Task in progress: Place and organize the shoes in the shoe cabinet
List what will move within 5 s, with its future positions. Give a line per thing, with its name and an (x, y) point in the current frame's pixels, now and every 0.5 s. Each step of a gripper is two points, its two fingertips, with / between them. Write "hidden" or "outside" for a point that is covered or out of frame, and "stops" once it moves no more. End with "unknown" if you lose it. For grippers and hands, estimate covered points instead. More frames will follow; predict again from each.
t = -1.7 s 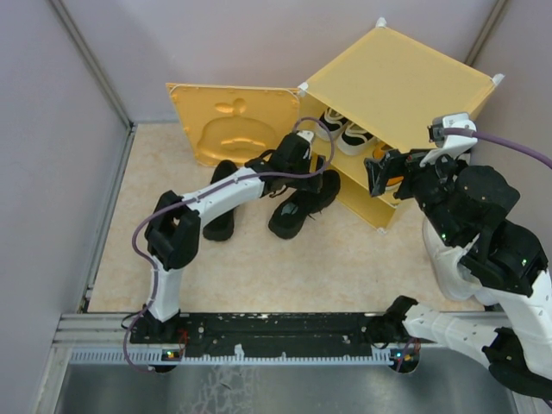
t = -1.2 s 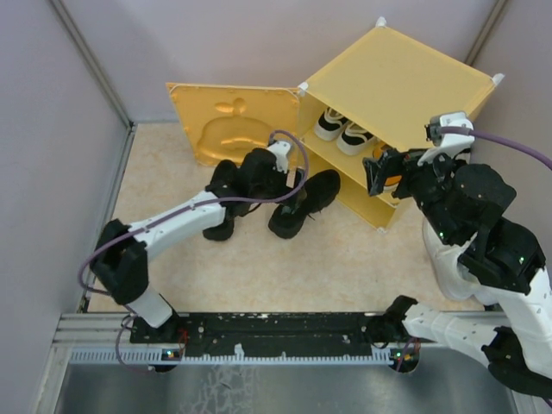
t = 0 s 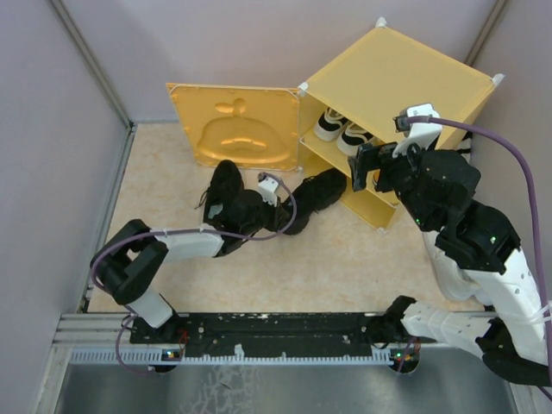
black shoe: (311, 199) (314, 191) (315, 185) (317, 179) (321, 174) (323, 172) (324, 171) (326, 170) stops
robot's left gripper: (288, 213)/(288, 213) (307, 194)/(308, 194) (315, 183)/(316, 184) (316, 174)/(318, 175) (312, 156)/(330, 164) (300, 165)/(309, 169) (307, 190)/(307, 190) (318, 180)/(318, 180) (304, 185)/(315, 190) (248, 181)/(276, 185) (206, 208)/(233, 206)
robot's right gripper: (352, 157)/(394, 146) (352, 156)/(394, 146) (358, 157)/(401, 148) (359, 160)/(403, 150) (359, 162)/(402, 153) (360, 165)/(403, 156) (360, 166)/(403, 157) (360, 165)/(403, 157) (362, 166)/(404, 158) (358, 167)/(401, 158) (355, 168)/(396, 159)

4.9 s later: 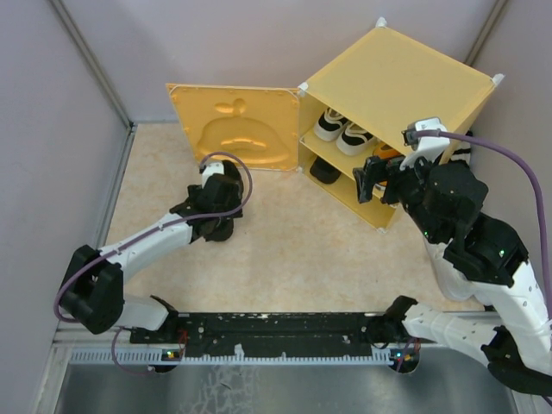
black shoe: (222, 200) (222, 200) (222, 200) (221, 200) (265, 220) (319, 221) (347, 216) (354, 216) (354, 216) (356, 214) (362, 211)
yellow cabinet door: (239, 126) (239, 126) (239, 126) (239, 126) (239, 126) (238, 129) (237, 132) (237, 137) (239, 143) (241, 151) (249, 159)
robot's left gripper: (206, 208)/(233, 205) (210, 205)/(236, 203) (215, 205)/(241, 205) (230, 211)/(233, 211) (271, 229)/(271, 229) (323, 233)/(323, 233) (353, 219)/(354, 220) (344, 207)/(364, 226) (324, 216)/(341, 239) (330, 223)/(346, 244) (347, 219)/(354, 225)
robot's right gripper: (355, 168)/(396, 158) (352, 170)/(393, 160) (351, 169)/(392, 159) (351, 169)/(392, 159) (354, 162)/(396, 154) (357, 158)/(400, 150) (366, 159)/(410, 152) (366, 159)/(410, 152) (365, 159)/(408, 152) (365, 161)/(408, 153) (368, 164)/(412, 156)

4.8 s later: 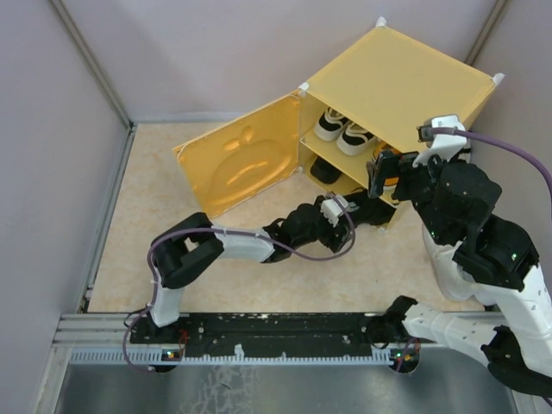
black shoe: (359, 212) (367, 210) (372, 205) (367, 195) (367, 195) (366, 195) (367, 192) stops
yellow cabinet door: (243, 155) (258, 164) (270, 172) (270, 172) (258, 164) (258, 164) (264, 168) (270, 173) stops
robot's left gripper: (335, 217)/(351, 235) (360, 223)/(360, 223) (356, 217)/(356, 217) (355, 180)/(355, 180) (337, 188)/(355, 202) (345, 196)/(361, 217) (354, 192)/(368, 208) (367, 196)/(374, 204) (345, 205)/(358, 221) (322, 151)/(340, 184) (229, 125)/(260, 141)
robot's right gripper: (369, 162)/(413, 155) (370, 164)/(414, 157) (371, 163)/(415, 157) (372, 162)/(416, 156) (374, 165)/(419, 159) (371, 166)/(415, 160) (371, 166)/(415, 161) (370, 168)/(413, 162) (370, 168)/(414, 162) (383, 159)/(428, 156) (417, 130)/(465, 133)

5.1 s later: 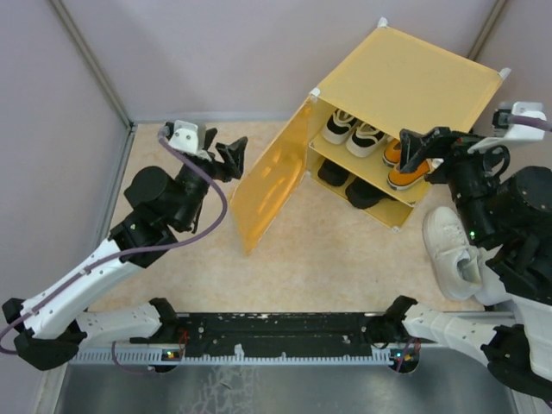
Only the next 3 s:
yellow cabinet door: (273, 175) (283, 179) (313, 183) (342, 178) (362, 169) stops
robot's left gripper: (217, 129)/(245, 136) (221, 162)/(245, 164) (293, 194)/(305, 204) (322, 186)/(332, 197) (332, 172)/(345, 182) (297, 191)/(312, 200) (271, 202)/(289, 211)
robot's right gripper: (403, 129)/(451, 130) (382, 134)/(429, 130) (359, 145)/(402, 135) (327, 147)/(367, 137) (328, 162)/(368, 156) (346, 165)/(383, 166) (344, 177)/(379, 178)

